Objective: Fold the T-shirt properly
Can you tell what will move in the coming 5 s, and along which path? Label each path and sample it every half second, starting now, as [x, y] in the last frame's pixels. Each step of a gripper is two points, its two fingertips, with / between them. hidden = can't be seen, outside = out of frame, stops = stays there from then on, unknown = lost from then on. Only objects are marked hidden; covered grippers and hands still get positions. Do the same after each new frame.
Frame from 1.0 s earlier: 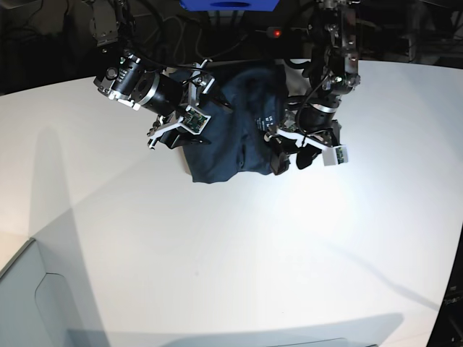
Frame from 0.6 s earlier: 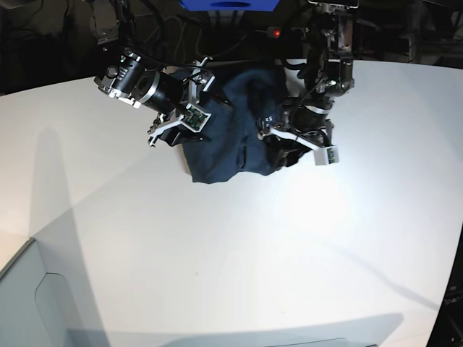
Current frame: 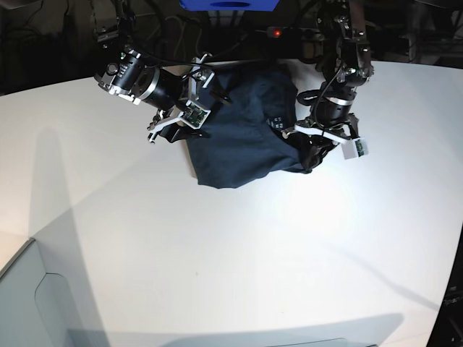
dark navy T-shirt: [241, 124] [240, 123] [239, 123] [234, 122] [225, 120] [225, 120] [224, 120] [222, 121] [222, 121] [222, 121] [219, 124]
robot's left gripper: [318, 169]/[317, 169] [316, 156]/[309, 158] [352, 155]/[336, 161] [382, 132]/[368, 141] [382, 130]/[368, 139] [395, 109]/[382, 118] [394, 105]/[381, 115] [392, 106]/[379, 115] [346, 107]/[331, 118] [298, 109]/[282, 118] [278, 103]/[270, 106]
robot's right gripper: [221, 117]/[201, 142] [221, 118]/[201, 143] [189, 113]/[166, 135] [164, 110]/[142, 127] [176, 139]/[150, 159] [196, 178]/[196, 179] [201, 179]/[201, 179] [195, 178]/[194, 178] [185, 168]/[184, 169] [178, 161]/[177, 161] [172, 156]/[172, 157]

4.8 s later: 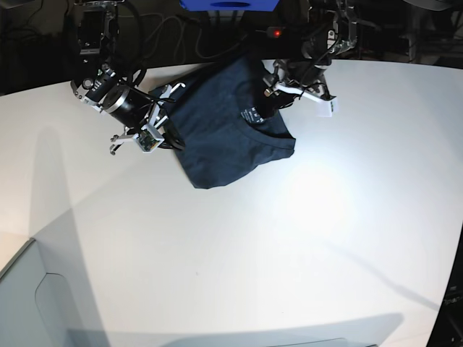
dark navy T-shirt: [222, 121] [215, 128] [199, 147] [185, 143] [185, 134] [188, 133] stops
robot's left gripper: [288, 105]/[274, 112] [273, 121]/[270, 121] [254, 187]/[251, 185] [194, 187]/[194, 183] [202, 223]/[197, 195] [315, 246]/[291, 227] [391, 182]/[365, 175] [398, 137]/[398, 137] [423, 102]/[423, 102] [402, 57]/[402, 57] [355, 8]/[355, 8]
robot's right gripper: [174, 155]/[173, 156] [139, 161]/[138, 161] [104, 153]/[103, 154] [88, 146]/[87, 147] [88, 146]/[87, 146] [99, 137]/[98, 137] [127, 121]/[126, 121] [121, 136]/[121, 136] [128, 115]/[128, 115] [106, 100]/[105, 101] [128, 22]/[127, 23]

